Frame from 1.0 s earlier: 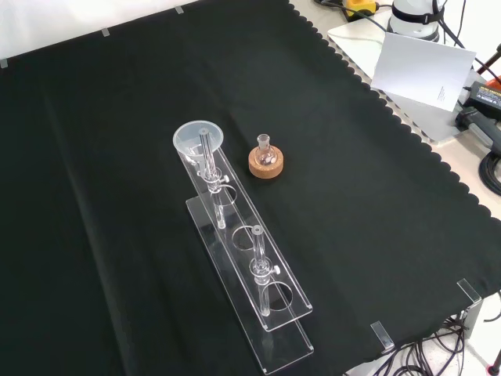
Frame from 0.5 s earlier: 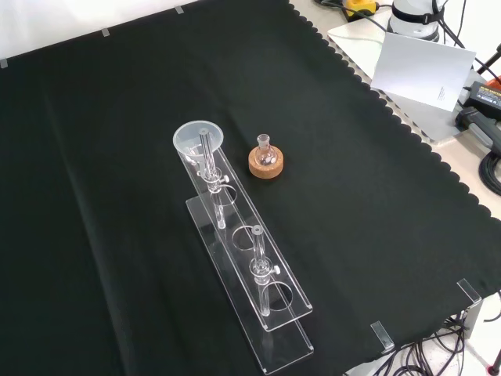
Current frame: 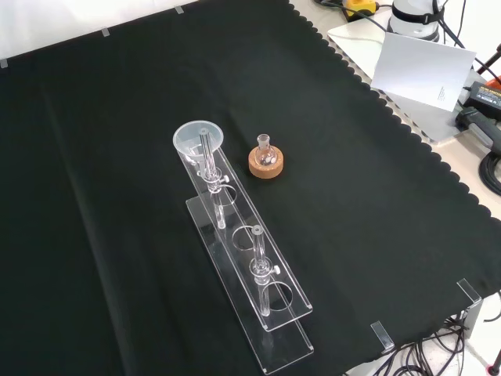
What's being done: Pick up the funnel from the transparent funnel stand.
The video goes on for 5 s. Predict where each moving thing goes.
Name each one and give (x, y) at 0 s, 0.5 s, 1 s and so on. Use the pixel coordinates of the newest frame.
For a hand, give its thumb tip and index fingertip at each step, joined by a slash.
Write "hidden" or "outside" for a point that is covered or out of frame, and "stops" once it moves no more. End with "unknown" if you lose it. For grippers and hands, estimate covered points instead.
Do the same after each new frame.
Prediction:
white robot hand: outside outside outside outside (215, 78)/(145, 67) (233, 105)/(150, 98) (246, 120)/(161, 123) (248, 129)/(166, 135) (244, 134)/(163, 141) (240, 139)/(160, 147) (236, 142)/(157, 150)

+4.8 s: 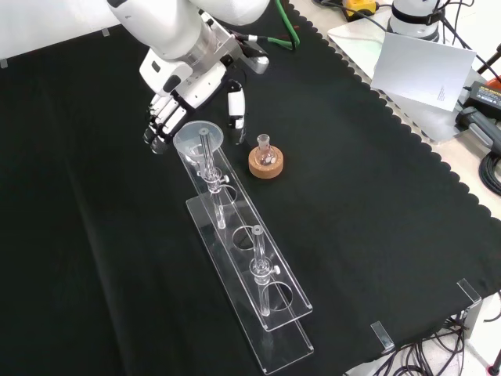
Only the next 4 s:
translucent plastic funnel: (198, 143) (198, 143) (197, 143) (196, 143) (196, 143) (200, 141) (203, 130) (204, 109) (213, 75)
white robot hand: (237, 142)/(158, 150) (235, 141)/(156, 149) (233, 142)/(155, 150) (232, 145)/(155, 154) (233, 150)/(158, 161) (233, 153)/(168, 160) (232, 145)/(173, 144) (229, 128)/(170, 118) (237, 98)/(178, 83)

